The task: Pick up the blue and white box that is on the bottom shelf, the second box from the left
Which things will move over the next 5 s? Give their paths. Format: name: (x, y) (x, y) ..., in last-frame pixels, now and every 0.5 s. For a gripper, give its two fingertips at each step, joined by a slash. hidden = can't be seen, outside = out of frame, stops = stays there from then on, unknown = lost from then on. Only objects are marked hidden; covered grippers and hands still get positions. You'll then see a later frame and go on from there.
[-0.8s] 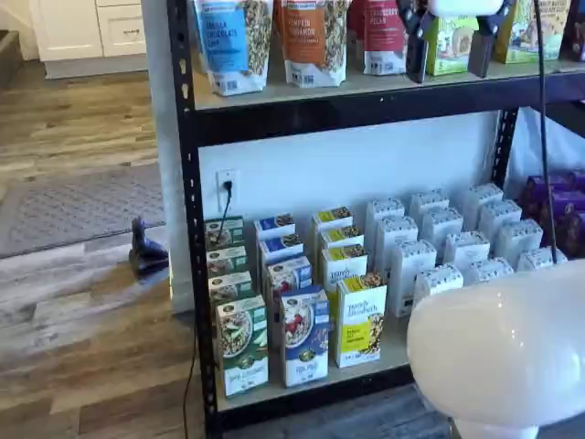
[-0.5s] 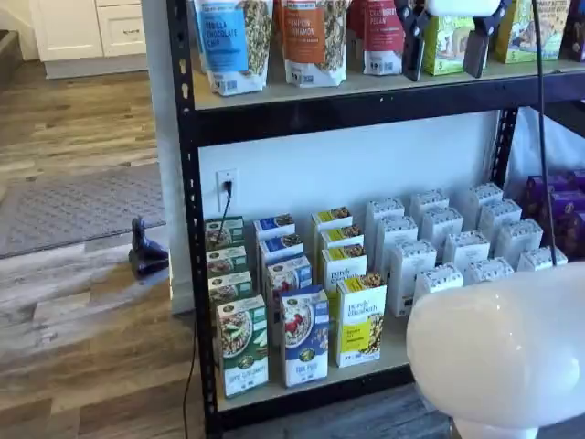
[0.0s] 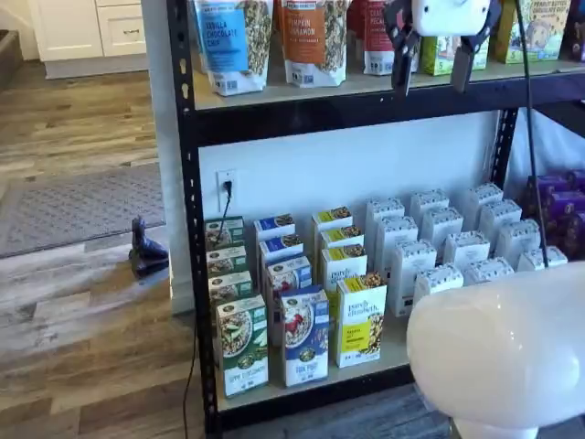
white gripper with black fingers: (400, 95)/(459, 91) (385, 136)/(442, 131) (370, 177)/(424, 171) (357, 214)/(409, 206) (346, 242)/(396, 234) (334, 262)/(382, 254) (322, 282)/(368, 274) (320, 296)/(364, 287) (324, 305)/(367, 295) (313, 313)/(355, 302) (302, 320)/(343, 309)

